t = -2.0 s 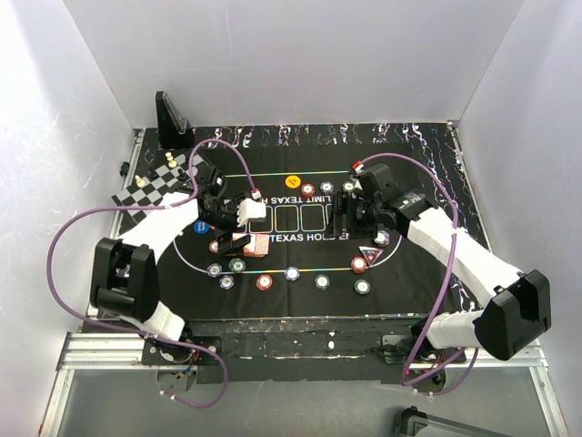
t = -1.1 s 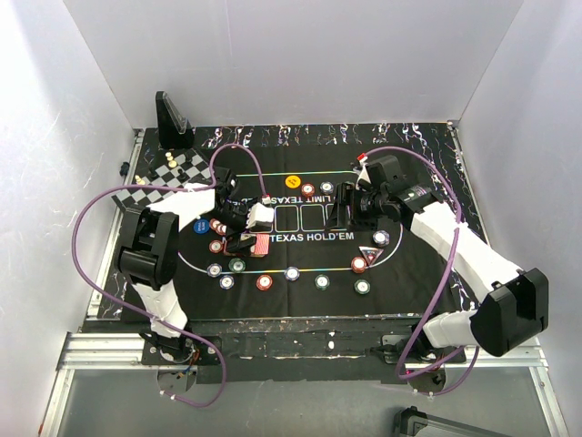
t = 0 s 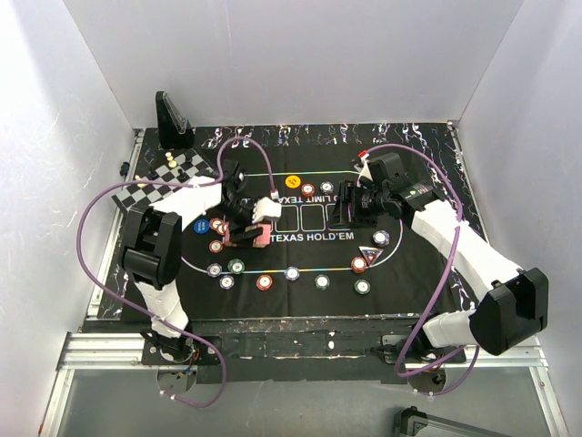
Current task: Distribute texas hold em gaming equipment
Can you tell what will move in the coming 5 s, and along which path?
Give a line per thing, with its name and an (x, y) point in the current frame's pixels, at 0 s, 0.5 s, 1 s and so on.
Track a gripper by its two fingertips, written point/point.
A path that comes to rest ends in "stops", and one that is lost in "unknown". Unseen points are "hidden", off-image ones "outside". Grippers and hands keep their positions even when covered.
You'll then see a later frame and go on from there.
red playing card deck box: (248, 235) (261, 209) (269, 208) (272, 209) (272, 210) (275, 214) (274, 215) (267, 217) (265, 213) stops
left gripper: (257, 239)/(256, 227) (266, 210)/(263, 199) (275, 208)/(271, 198) (278, 209)/(274, 198) (279, 210)/(275, 199) (260, 195)/(264, 176) (249, 226)/(250, 203) (253, 228)/(253, 209) (252, 227)/(253, 209) (256, 221)/(255, 205) (261, 221)/(258, 206)
right gripper: (330, 224)/(351, 228) (311, 199)/(330, 211) (297, 192)/(313, 208) (285, 197)/(298, 212) (283, 203)/(291, 213) (281, 210)/(287, 214) (280, 212)/(284, 215) (272, 213)/(277, 217) (270, 210)/(276, 213) stops

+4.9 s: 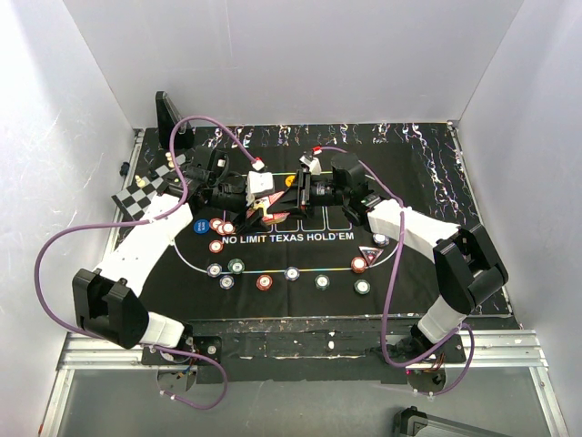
red playing card deck box: (268, 209) (266, 216) (261, 227) stops
left gripper: (261, 220)/(257, 206) (260, 226)/(257, 211) (256, 237)/(254, 221) stops
right gripper: (268, 208)/(274, 213) (269, 208)/(278, 216) (273, 206)/(285, 221) (270, 211)/(280, 221) (267, 217)/(274, 221) (272, 218)/(277, 222) (279, 219)/(283, 222) (288, 220)/(291, 223) (287, 216)/(298, 225) (273, 219)/(279, 223) (281, 220)/(285, 223)

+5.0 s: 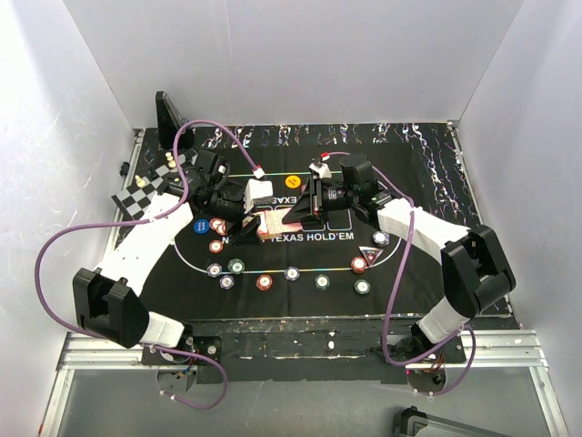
red-backed playing card: (284, 221) (293, 215) (308, 206) hidden hidden hidden hidden hidden hidden (244, 241) (244, 241)
right gripper: (282, 220)/(286, 223) (294, 214)/(297, 217) (309, 204)/(313, 207) (268, 208)/(273, 211) (244, 211)/(251, 216) (255, 206)/(265, 214) (269, 199)/(283, 208) (283, 192)/(300, 203) (271, 207)/(285, 220) (261, 214)/(273, 224) (264, 217)/(270, 221)

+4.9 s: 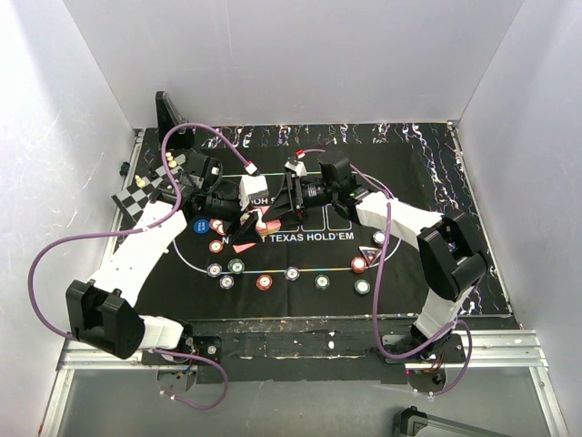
red-backed playing card: (266, 220) (270, 218) (277, 216) (290, 208) (313, 171) (322, 162) (321, 166) (320, 170) stops
right gripper: (263, 218)/(269, 221) (270, 217)/(274, 220) (279, 214)/(283, 217) (294, 205)/(298, 208) (319, 168)/(322, 171) (326, 159)/(330, 161) (328, 159)/(336, 165) (334, 157)/(347, 167) (303, 181)/(318, 195) (273, 205)/(288, 217) (264, 210)/(278, 218)

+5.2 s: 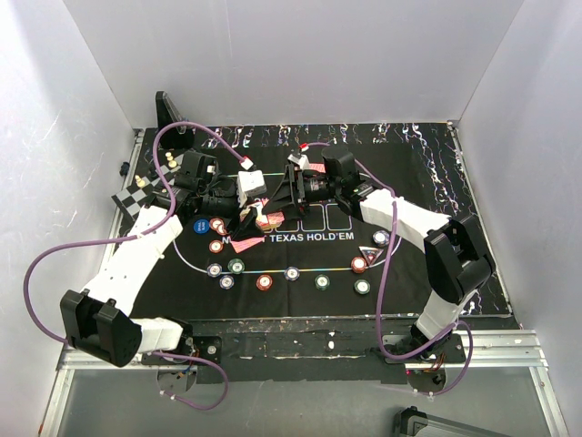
red-backed playing card: (268, 214) (275, 213) (289, 210) (314, 210) (334, 231) (339, 241) stops
right gripper: (263, 210)/(276, 218) (272, 210)/(279, 215) (288, 208)/(292, 211) (316, 207)/(320, 210) (335, 228)/(339, 231) (341, 236)/(348, 240) (343, 235)/(356, 244) (320, 191)/(336, 207) (268, 202)/(285, 217) (262, 210)/(276, 219) (268, 214)/(275, 218)

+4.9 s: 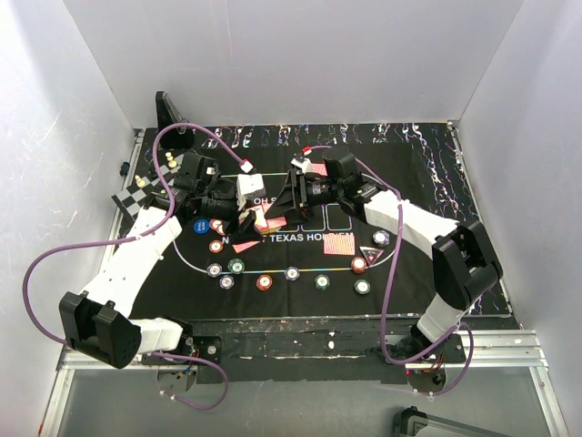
red-backed playing card: (269, 218) (282, 213) (297, 206) (283, 210) hidden hidden hidden (243, 242) stops
right gripper: (265, 215)/(272, 218) (281, 212)/(285, 215) (299, 204)/(302, 207) (284, 207)/(288, 210) (252, 211)/(257, 214) (254, 211)/(265, 218) (272, 197)/(286, 207) (282, 190)/(299, 204) (266, 206)/(284, 217) (261, 216)/(272, 222) (268, 216)/(273, 220)

